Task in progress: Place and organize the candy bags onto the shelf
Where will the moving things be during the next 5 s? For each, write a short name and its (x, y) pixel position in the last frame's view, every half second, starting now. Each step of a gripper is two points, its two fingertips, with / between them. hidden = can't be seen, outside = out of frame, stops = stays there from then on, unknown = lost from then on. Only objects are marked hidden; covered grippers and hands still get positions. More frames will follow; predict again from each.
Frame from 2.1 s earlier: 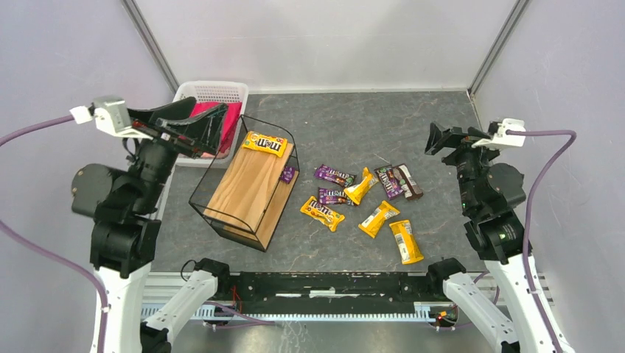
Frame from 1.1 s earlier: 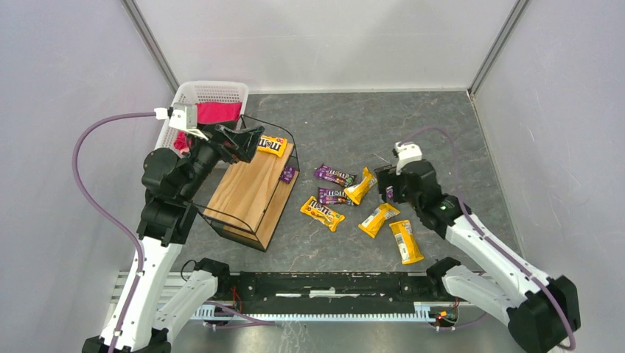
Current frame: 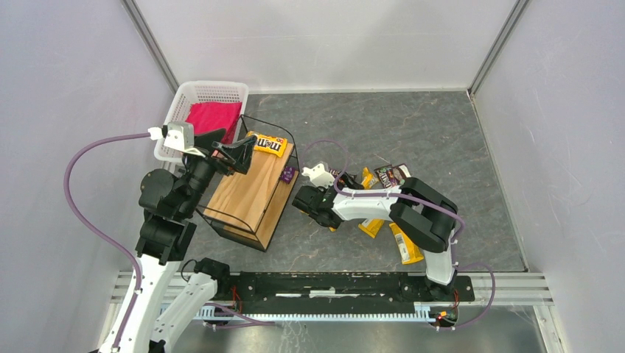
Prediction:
yellow M&M's candy bag: (361, 186) (362, 185) (363, 184) (360, 183) (354, 182) (326, 180) (279, 174) (269, 166) (259, 159) stops
robot's right gripper: (347, 195)/(363, 185) (354, 193)/(366, 186) (358, 195)/(365, 191) (362, 193)/(363, 192) (362, 192)/(363, 192) (337, 189)/(337, 189) (286, 172)/(286, 172) (259, 160)/(259, 160) (259, 158)/(260, 157) (265, 157)/(271, 154) (272, 154)/(274, 153)

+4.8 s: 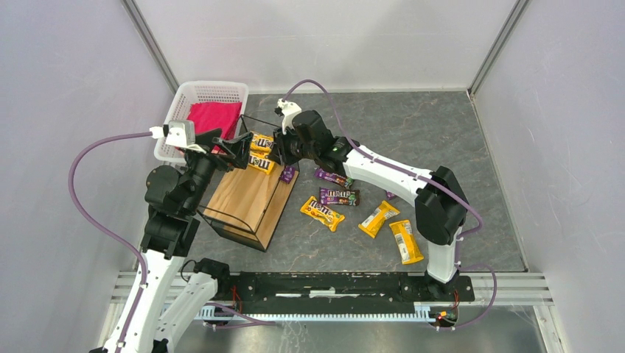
robot's right gripper: (270, 156)/(274, 154) (271, 151)/(274, 149) (284, 152)/(296, 143) (309, 182)/(324, 170) (253, 149)/(259, 145) (248, 151)/(253, 148) (247, 149)/(253, 147) (252, 148)/(254, 147) (248, 149)/(255, 145) (286, 161)/(304, 148) (363, 218)/(380, 204)

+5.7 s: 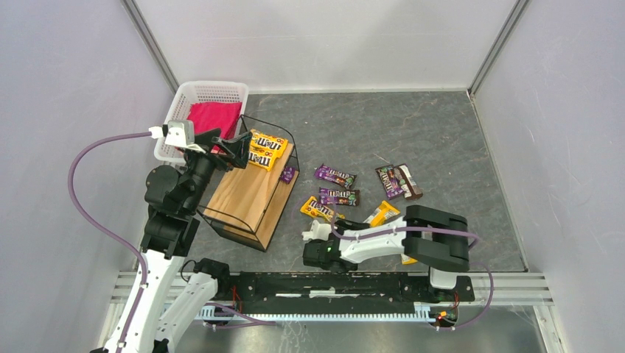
yellow M&M's candy bag: (379, 218) (376, 218) (373, 219) (329, 195) (280, 176) (255, 175) (247, 174) stops
robot's right gripper: (363, 237)/(368, 223) (369, 233)/(371, 224) (367, 224)/(367, 224) (336, 192)/(336, 192) (278, 174)/(278, 174) (266, 171)/(266, 171) (259, 171)/(259, 171) stops

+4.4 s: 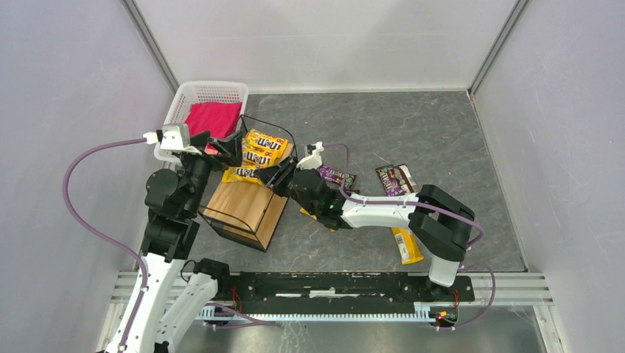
yellow M&M's candy bag: (322, 214) (322, 214) (322, 214) (322, 214) (322, 214) (322, 214) (322, 214) (322, 213) (321, 212) (319, 211) (294, 198)
robot's right gripper: (257, 170)/(262, 173) (257, 172)/(259, 173) (266, 172)/(266, 172) (259, 172)/(259, 172) (260, 174)/(266, 176) (322, 196)/(343, 189) (341, 230)/(360, 226) (332, 219)/(345, 225) (330, 213)/(337, 218) (337, 214)/(337, 214) (331, 205)/(331, 205)

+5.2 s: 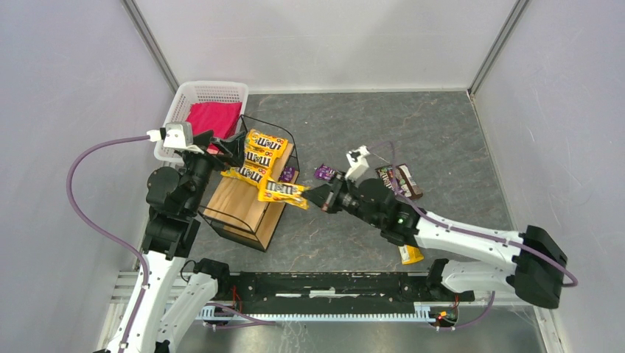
yellow M&M's candy bag: (284, 192) (251, 185) (235, 184) stops
yellow M&M's candy bag: (406, 242) (406, 242) (406, 242) (406, 242) (406, 242) (406, 242) (406, 242) (402, 241) (358, 235) (323, 230) (323, 230)
robot's right gripper: (303, 192)/(303, 192) (254, 181)/(254, 181) (254, 185)/(254, 185) (251, 185)/(257, 187) (299, 195)/(317, 191) (384, 214)/(412, 211) (390, 232)/(416, 232) (387, 234)/(400, 233) (317, 231)/(327, 217) (329, 235)/(346, 221) (338, 240)/(352, 238)

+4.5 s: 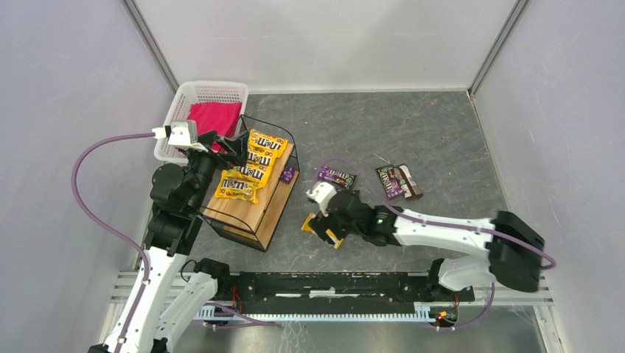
yellow M&M's candy bag: (323, 230) (323, 230) (324, 231) (324, 233) (324, 232) (323, 229) (321, 227) (320, 225) (318, 227) (320, 221) (304, 204)
robot's right gripper: (320, 233)/(336, 214) (339, 238)/(353, 235) (319, 219)/(331, 203) (304, 224)/(303, 206) (307, 228)/(306, 216) (309, 219)/(309, 219) (336, 215)/(337, 215) (332, 216)/(343, 213) (330, 223)/(337, 223) (333, 229)/(333, 229) (331, 213)/(331, 213)

